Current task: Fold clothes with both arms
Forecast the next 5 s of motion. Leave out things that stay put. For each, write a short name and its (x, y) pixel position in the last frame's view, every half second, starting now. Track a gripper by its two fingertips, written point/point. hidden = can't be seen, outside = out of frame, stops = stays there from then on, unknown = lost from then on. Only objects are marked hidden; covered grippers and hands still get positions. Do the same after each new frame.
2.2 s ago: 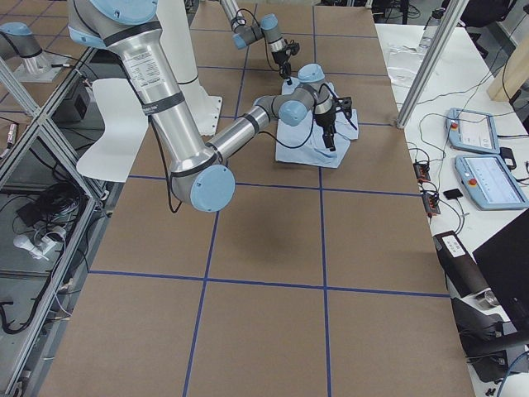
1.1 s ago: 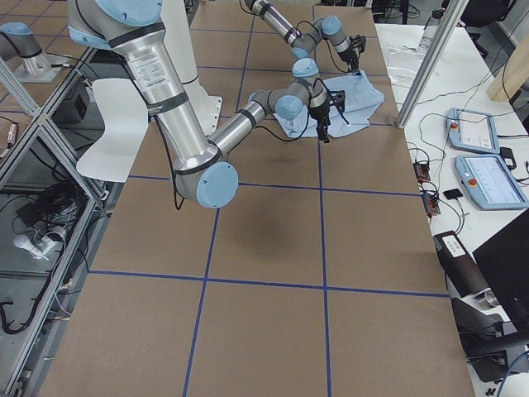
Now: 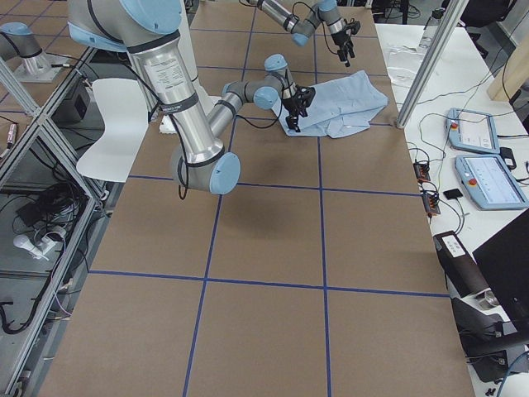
robot's right gripper: (306, 117)/(300, 132) (293, 117)/(287, 130) (289, 112)/(291, 124) (289, 114)/(298, 120) (292, 119)/(299, 123) (297, 117)/(297, 117) (296, 121)/(296, 121) (285, 138)/(285, 138) (284, 128)/(284, 137) (291, 119)/(287, 134) (289, 126)/(280, 139)

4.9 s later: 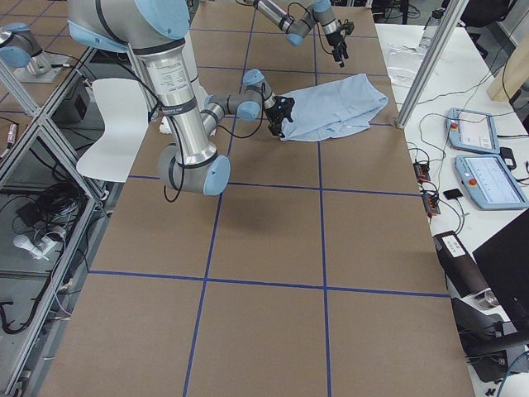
light blue shirt: (327, 108) (327, 108) (328, 108) (330, 108) (332, 108) (324, 109) (315, 110) (311, 111) stops
robot's left gripper: (346, 59)/(342, 67) (346, 59)/(342, 67) (346, 59)/(342, 67) (345, 60)/(341, 68) (345, 60)/(341, 68) (337, 63)/(334, 70) stops
robot's right gripper: (290, 126)/(281, 139) (289, 126)/(280, 138) (290, 122)/(282, 133) (289, 125)/(286, 130) (289, 126)/(289, 126) (288, 121)/(288, 121) (267, 112)/(266, 112) (261, 110)/(260, 112) (266, 104)/(261, 115) (281, 102)/(278, 114) (294, 108)/(294, 116)

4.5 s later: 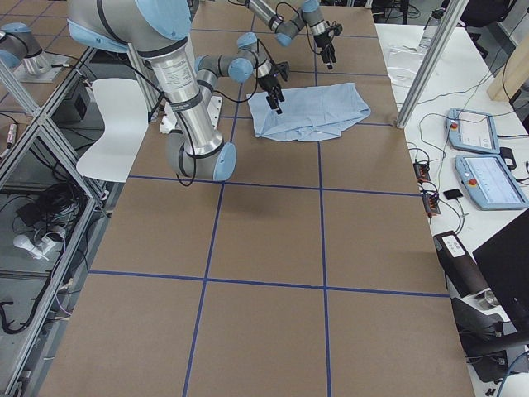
robot's left gripper: (334, 63)/(331, 70) (334, 63)/(330, 70) (334, 63)/(331, 70) (334, 63)/(330, 70) (334, 63)/(330, 70) (334, 63)/(330, 70) (334, 63)/(330, 70) (334, 64)/(330, 70) (329, 61)/(325, 66) (296, 62)/(292, 63) (273, 74)/(273, 77)
robot's right gripper: (282, 102)/(280, 114) (295, 109)/(295, 117) (301, 117)/(302, 123) (309, 120)/(310, 124) (311, 118)/(313, 122) (323, 127)/(325, 131) (337, 139)/(340, 142) (331, 114)/(332, 122) (320, 108)/(321, 118) (307, 100)/(306, 115) (303, 95)/(300, 111)

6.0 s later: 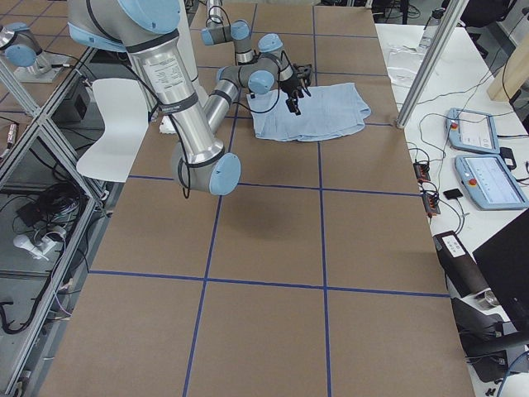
light blue shirt: (308, 112) (308, 112) (308, 112) (308, 112) (308, 112) (308, 112) (308, 112) (308, 112) (310, 112) (309, 112) (297, 112)
robot's left gripper: (252, 93)/(253, 99) (252, 95)/(253, 100) (253, 98)/(253, 99) (253, 97)/(253, 97) (254, 95)/(254, 95) (253, 95)/(253, 95) (253, 95)/(253, 95) (253, 94)/(253, 95) (253, 95)/(253, 95) (253, 94)/(253, 94) (250, 84)/(250, 84)
robot's right gripper: (302, 99)/(299, 114) (301, 99)/(299, 115) (301, 100)/(298, 116) (295, 106)/(289, 122) (275, 113)/(265, 127) (263, 120)/(251, 132) (263, 125)/(252, 136) (265, 123)/(254, 132) (264, 125)/(260, 128) (265, 126)/(265, 127) (265, 112)/(265, 112)

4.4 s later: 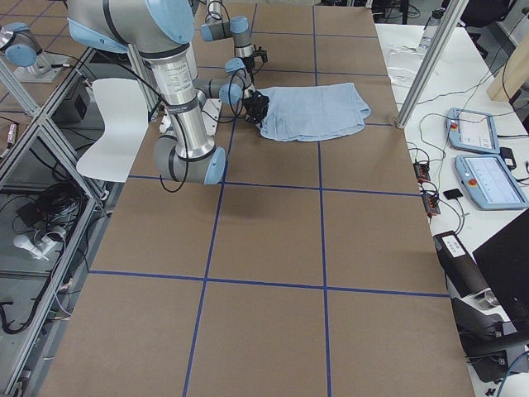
light blue shirt: (312, 112) (300, 112) (288, 112) (282, 113) (290, 115) (292, 116) stops
robot's left gripper: (253, 94)/(253, 94) (251, 87)/(251, 87) (242, 69)/(242, 69) (247, 67)/(247, 67) (283, 66)/(283, 66) (304, 77)/(304, 77) (309, 81)/(309, 83) (311, 68)/(309, 75) (310, 45)/(304, 53) (313, 10)/(303, 18) outside
robot's right gripper: (264, 127)/(264, 127) (267, 116)/(267, 116) (249, 96)/(249, 97) (253, 92)/(253, 92) (284, 94)/(284, 94) (312, 103)/(312, 103) (323, 104)/(320, 110) (329, 94)/(323, 108) (338, 105)/(335, 118) (352, 147)/(359, 165) (331, 211)/(341, 237)

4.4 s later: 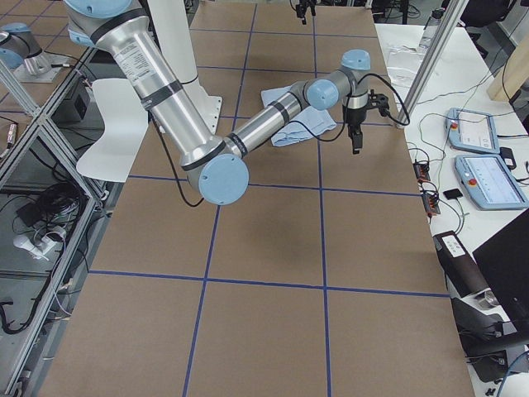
robot's left gripper: (313, 18)/(304, 26) outside outside outside outside outside stops
robot's right gripper: (351, 137)/(355, 152) (340, 198)/(351, 222) (296, 246)/(300, 275) (292, 251)/(295, 280) (293, 250)/(296, 280) (293, 250)/(296, 279) (292, 249)/(296, 278) (288, 251)/(292, 280) stops

